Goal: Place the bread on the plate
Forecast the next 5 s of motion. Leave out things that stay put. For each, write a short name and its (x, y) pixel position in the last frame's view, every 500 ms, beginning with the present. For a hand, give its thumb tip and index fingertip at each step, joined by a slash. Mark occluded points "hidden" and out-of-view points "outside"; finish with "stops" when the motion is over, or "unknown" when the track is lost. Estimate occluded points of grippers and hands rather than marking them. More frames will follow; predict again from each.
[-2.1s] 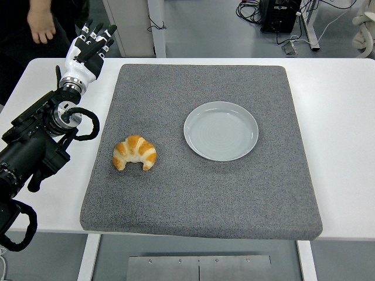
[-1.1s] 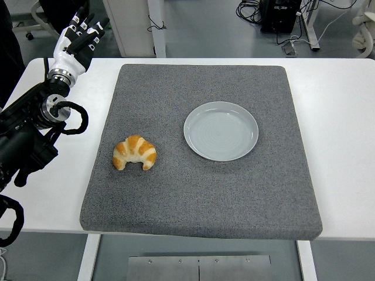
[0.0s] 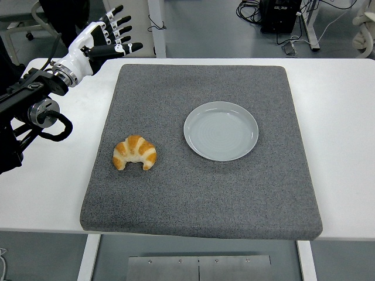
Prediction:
croissant: (135, 152) (135, 152) (135, 152) (135, 152) (135, 152) (135, 152) (135, 152) (135, 152) (135, 152) (134, 148) (133, 119)
black and white robot hand: (142, 45)/(122, 6) (140, 87)/(134, 35) (142, 118)/(151, 61) (143, 147)/(159, 91) (135, 161)/(154, 106) (132, 167)/(152, 115) (130, 166)/(150, 115) (136, 164)/(154, 114) (143, 164)/(157, 123) (142, 159)/(154, 138) (140, 130)/(152, 110)

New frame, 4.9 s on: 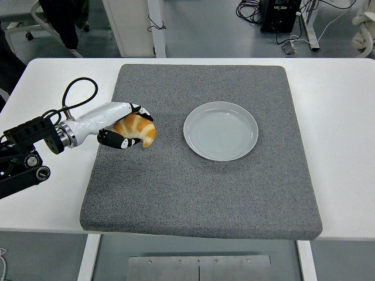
croissant: (134, 129) (131, 81) (154, 64) (198, 83) (211, 102) (209, 119) (209, 129) (209, 133) (209, 134) (210, 134) (213, 137)
black and white robot hand: (141, 140)/(153, 121) (138, 94)/(151, 72) (162, 76)/(174, 53) (204, 95)/(219, 74) (215, 113)/(232, 95) (213, 130)/(229, 113) (213, 140)/(229, 123) (214, 143)/(228, 126) (214, 145)/(230, 124) (213, 145)/(233, 110) (214, 141)/(230, 90)

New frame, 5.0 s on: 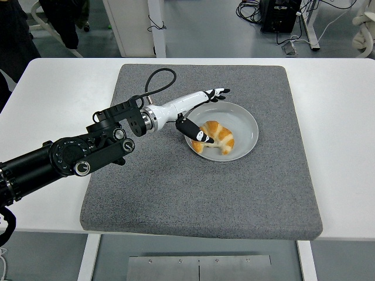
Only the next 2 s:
black and white robot hand: (214, 141)/(230, 90) (209, 101)/(208, 47) (190, 73)/(175, 26) (161, 50)/(135, 24) (148, 43)/(120, 26)

